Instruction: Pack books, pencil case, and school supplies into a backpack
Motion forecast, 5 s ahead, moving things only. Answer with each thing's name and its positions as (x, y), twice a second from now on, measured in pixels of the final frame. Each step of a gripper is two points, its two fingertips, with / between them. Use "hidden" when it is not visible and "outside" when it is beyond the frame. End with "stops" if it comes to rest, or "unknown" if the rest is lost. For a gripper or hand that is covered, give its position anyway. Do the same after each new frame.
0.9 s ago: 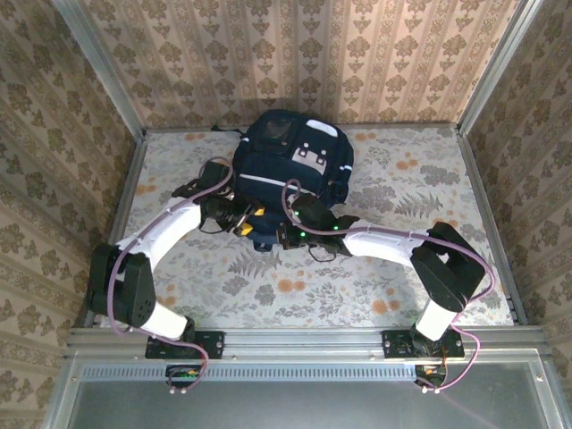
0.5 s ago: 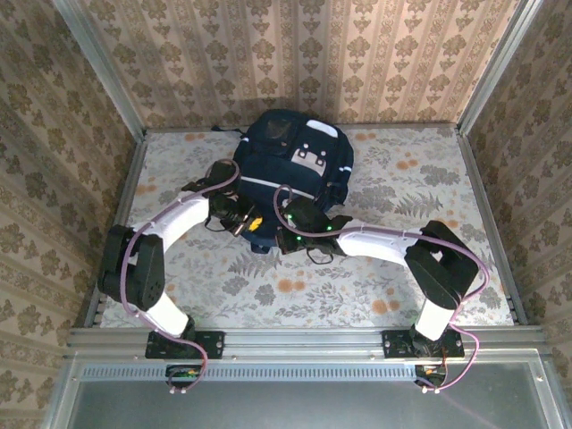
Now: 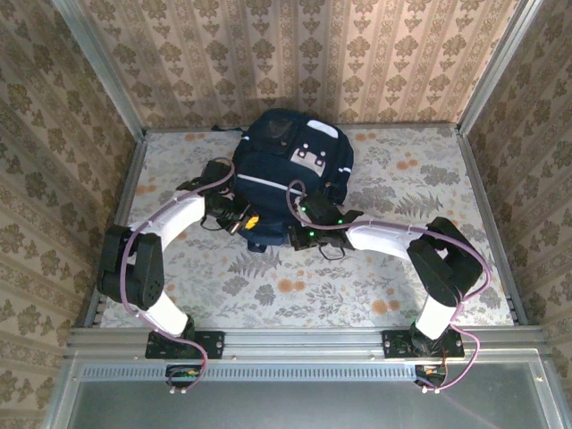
navy backpack: (290, 176) (290, 176) (285, 176) (281, 176) (278, 176) (280, 176) (280, 176) (280, 173) (277, 171) (284, 174) (298, 183)
left gripper: (256, 221)/(258, 217) (256, 220)/(259, 216) (243, 222)/(251, 213) (231, 224)/(243, 210) (226, 227)/(238, 212) (247, 231)/(249, 228) (253, 221)/(256, 217) (247, 212)/(251, 208) (244, 208)/(246, 205) (260, 215)/(263, 211) (305, 227)/(308, 224)
right gripper: (290, 234)/(291, 231) (294, 231)/(297, 226) (282, 234)/(285, 230) (270, 237)/(272, 233) (260, 240)/(263, 236) (260, 240)/(262, 236) (265, 238)/(268, 235) (283, 228)/(286, 224) (297, 218)/(300, 214) (311, 210)/(320, 205) (349, 198)/(378, 189)

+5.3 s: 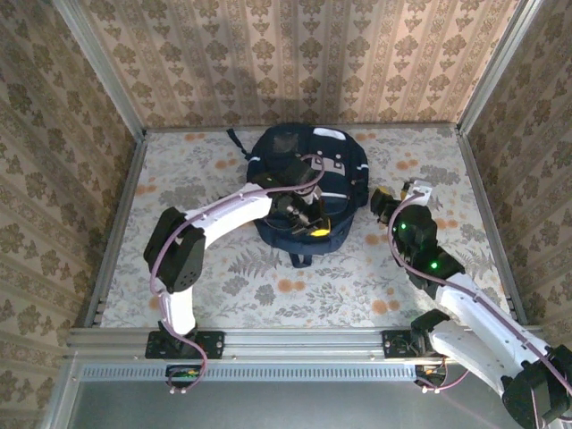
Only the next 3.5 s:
navy backpack: (307, 189) (316, 198) stops
left gripper: (326, 233)/(329, 231) (324, 235)/(347, 222) (227, 204)/(266, 199) (166, 200)/(214, 202) (143, 198)/(190, 189) (158, 206)/(204, 202) (164, 209)/(210, 207) (164, 209)/(210, 207)
right gripper: (379, 189)/(409, 183) (381, 188)/(412, 183) (374, 181)/(421, 181) (376, 186)/(430, 187) (394, 195)/(445, 205) (386, 200)/(437, 204) (381, 203)/(431, 203) (379, 204)/(429, 203)

